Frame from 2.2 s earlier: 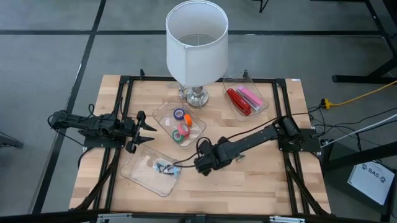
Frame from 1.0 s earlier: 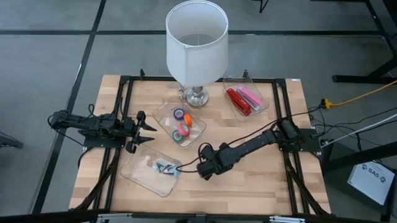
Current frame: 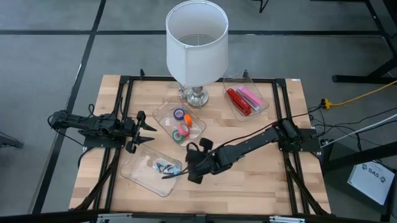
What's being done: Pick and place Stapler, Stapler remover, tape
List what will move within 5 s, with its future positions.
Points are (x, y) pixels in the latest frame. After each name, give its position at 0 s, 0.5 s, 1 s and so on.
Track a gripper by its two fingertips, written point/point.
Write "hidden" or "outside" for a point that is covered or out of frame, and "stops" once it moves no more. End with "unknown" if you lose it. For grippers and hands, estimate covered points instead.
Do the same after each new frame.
clear plastic tray: (151, 170) (151, 170) (151, 170) (151, 170) (151, 170) (151, 170) (154, 170) (162, 170) stops
lavender staple remover: hidden (167, 164) (161, 178) (163, 183) (165, 187) (165, 187) (166, 186) (175, 186) stops
light blue staple remover: (159, 167) (159, 167) (159, 167) (159, 167) (159, 167) (159, 167) (162, 167) (170, 167) stops
blue and chrome staple remover: (172, 170) (172, 170) (172, 170) hidden hidden hidden (174, 171) (183, 171) stops
robot's right gripper: (193, 158)/(193, 158) (172, 165)/(172, 165) (164, 177)/(164, 177) (164, 180)/(163, 178) (164, 182)/(161, 175) (165, 181)/(163, 173) (172, 177)/(172, 170) (184, 177)/(186, 171) (192, 185)/(193, 177) (224, 181)/(225, 173) (229, 167)/(226, 161)

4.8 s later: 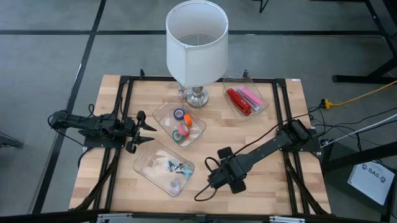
robot's right gripper: (231, 174)/(228, 167) (228, 166)/(224, 160) (226, 165)/(224, 162) (218, 163)/(218, 163) (213, 165)/(213, 164) (211, 170)/(210, 166) (209, 172)/(208, 166) (209, 169)/(209, 168) (208, 170)/(208, 170) (201, 160)/(201, 160) (176, 167)/(176, 167)

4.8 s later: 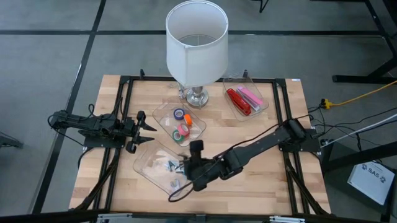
robot's right gripper: (185, 162)/(185, 162) (170, 170)/(170, 170) (171, 162)/(171, 160) (172, 163)/(172, 156) (175, 189)/(173, 180) (194, 197)/(194, 189) (217, 183)/(221, 176) (229, 171)/(233, 165) (233, 166)/(237, 159) (234, 162)/(238, 156) (235, 162)/(240, 155)

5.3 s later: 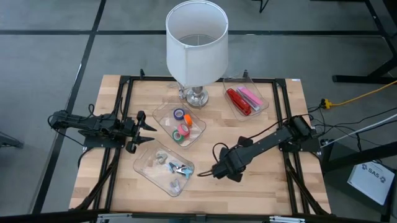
pale green staple remover: hidden hidden hidden hidden hidden hidden (194, 158) (180, 164) (174, 179) (177, 182) (177, 182)
robot's right gripper: (240, 161)/(242, 154) (245, 168)/(247, 161) (246, 163)/(245, 156) (241, 164)/(240, 157) (241, 161)/(241, 160) (232, 164)/(232, 164) (212, 159)/(212, 159) (184, 164)/(184, 164) (175, 174)/(174, 174) (172, 177)/(170, 173) (169, 177)/(167, 168)

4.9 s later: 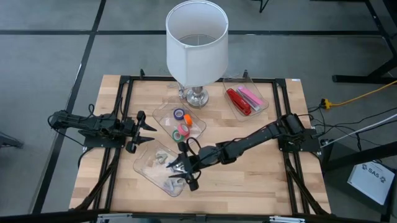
robot's left gripper: (156, 131)/(154, 139) (156, 131)/(154, 139) (156, 131)/(154, 139) (156, 131)/(154, 139) (156, 131)/(154, 139) (156, 131)/(154, 139) (156, 131)/(154, 139) (156, 131)/(154, 139) (156, 131)/(154, 139) (157, 123)/(156, 131) (157, 120)/(157, 128)
robot's right gripper: (169, 177)/(167, 168) (169, 177)/(166, 167) (169, 176)/(166, 167) (194, 158)/(193, 149) (231, 142)/(230, 134) (242, 141)/(240, 133) (248, 137)/(247, 129) stops

